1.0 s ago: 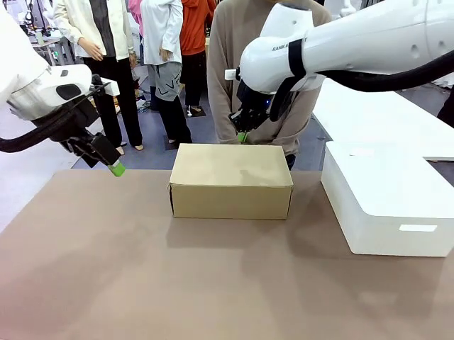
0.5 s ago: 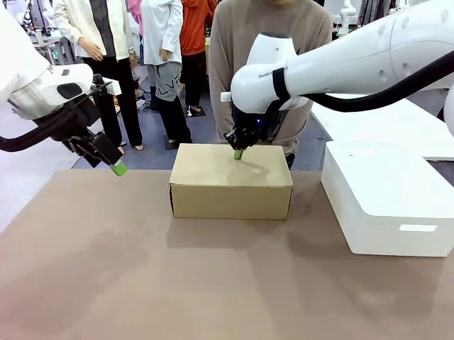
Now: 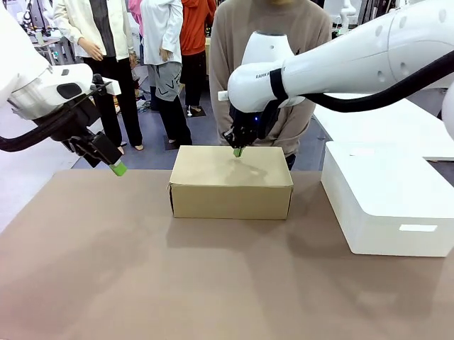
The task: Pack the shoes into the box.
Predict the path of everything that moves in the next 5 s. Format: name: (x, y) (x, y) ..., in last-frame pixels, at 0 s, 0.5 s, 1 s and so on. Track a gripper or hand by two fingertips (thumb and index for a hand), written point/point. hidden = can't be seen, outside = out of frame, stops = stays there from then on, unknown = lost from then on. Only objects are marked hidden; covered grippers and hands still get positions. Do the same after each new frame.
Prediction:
brown cardboard shoe box: (231, 182) (231, 182) (231, 182) (231, 182) (229, 175) (249, 123) (299, 82) (341, 94) (359, 114) (364, 123) (364, 123)
hand on the left: outside outside (176, 156)/(172, 161) (182, 147)/(172, 166) (183, 144)/(175, 163) (191, 108)/(187, 126) (243, 75)/(253, 89) (305, 91)/(320, 103) (346, 117)/(362, 126) (329, 137)/(341, 144) (277, 153)/(280, 158)
hand on the right: outside outside (304, 152)/(302, 160) (289, 151)/(294, 173) (278, 141)/(291, 170) (281, 107)/(301, 130) outside outside outside outside outside
robot's right gripper: (236, 156)/(236, 156) (241, 130)/(241, 130) (261, 139)/(260, 139) (294, 145)/(283, 152) (316, 154)/(297, 171) (322, 159)/(301, 177) stops

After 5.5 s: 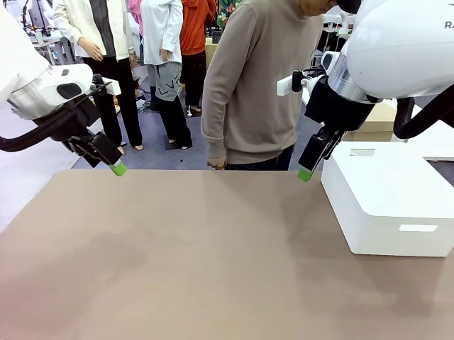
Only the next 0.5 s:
hand on the left: (224, 168)/(220, 171) (261, 156)/(258, 163)

